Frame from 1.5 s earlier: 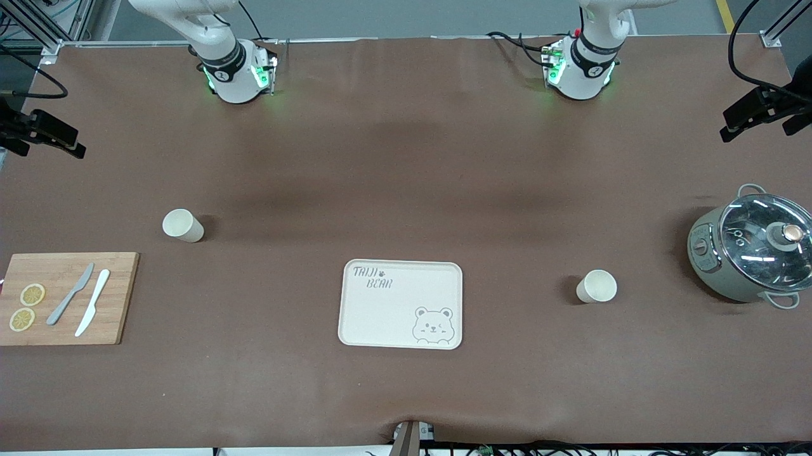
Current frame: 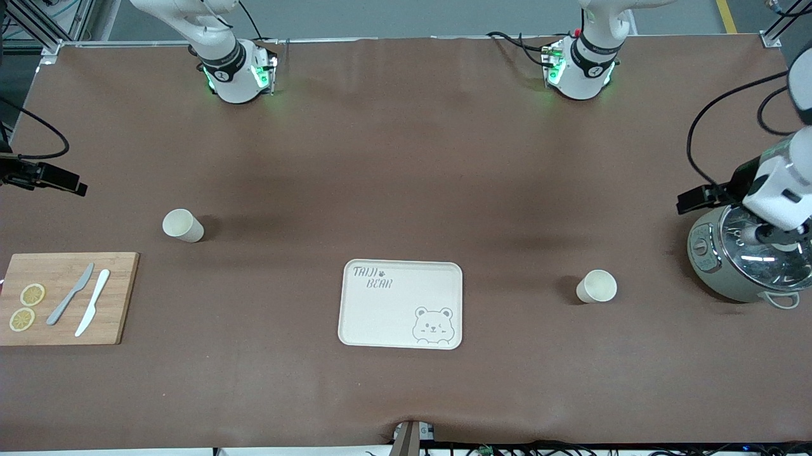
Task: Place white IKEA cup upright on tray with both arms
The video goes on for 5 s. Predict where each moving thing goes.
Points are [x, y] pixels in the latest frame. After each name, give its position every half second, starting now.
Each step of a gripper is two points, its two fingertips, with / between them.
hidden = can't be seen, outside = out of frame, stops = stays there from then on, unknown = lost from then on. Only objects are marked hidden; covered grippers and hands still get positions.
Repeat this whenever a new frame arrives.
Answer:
white cup: [183, 225] [183, 225] [183, 225] [183, 225] [183, 225] [185, 224] [185, 223] [178, 222] [152, 225] [177, 242] [234, 255]
white cup: [596, 286] [596, 286] [596, 286] [596, 286] [596, 286] [597, 286] [593, 291] [550, 286] [507, 289] [470, 298] [462, 302]
robot's left gripper: [680, 210]/[727, 204] [642, 244]/[682, 240] [623, 263]/[657, 259] [611, 276]/[643, 273] [604, 285]/[631, 282] [607, 290]/[614, 289] [606, 294]/[607, 294] [563, 286]/[564, 286] [517, 285]/[518, 285] [476, 294]/[477, 293] [462, 303]/[463, 303]
robot's right gripper: [37, 186]/[84, 191] [63, 197]/[106, 203] [106, 216]/[143, 222] [135, 213]/[168, 219] [158, 214]/[177, 217] [167, 218]/[174, 219] [171, 218]/[172, 219] [165, 217]/[166, 217] [134, 221]/[135, 221] [159, 236]/[160, 236] [222, 250]/[223, 251]

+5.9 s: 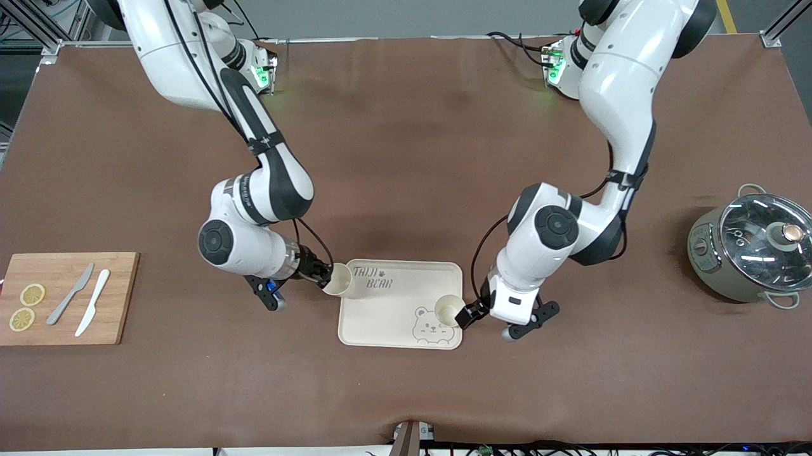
white cup: [337, 280] [351, 280] [364, 280] stops
robot's left gripper: [463, 326]/[491, 309] [503, 318]/[534, 295] [544, 303]/[576, 278] [612, 276]/[648, 251] [694, 232]/[735, 209] [778, 184]/outside [794, 148]/outside [722, 131]/[783, 131] [697, 110]/[756, 109] [696, 126]/[753, 124] [695, 130]/[752, 129]
robot's right gripper: [330, 269]/[331, 270] [350, 271]/[351, 272] [348, 265]/[359, 277] [312, 260]/[338, 286] [270, 248]/[300, 274] [212, 213]/[244, 238] [149, 193]/[185, 208] [75, 188]/[119, 192] [38, 155]/[89, 153] [38, 143]/[89, 141] [31, 149]/[82, 148]

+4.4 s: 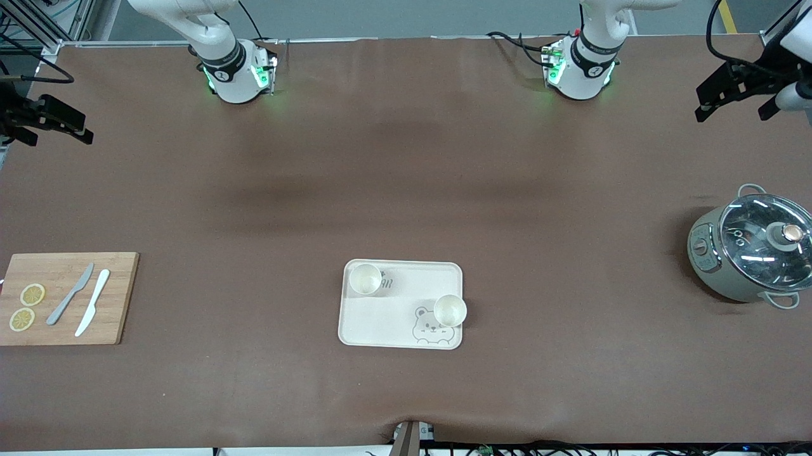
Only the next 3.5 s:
robot's left gripper: [698, 119]/[756, 117] [695, 129]/[752, 127] [698, 140]/[756, 139] stops

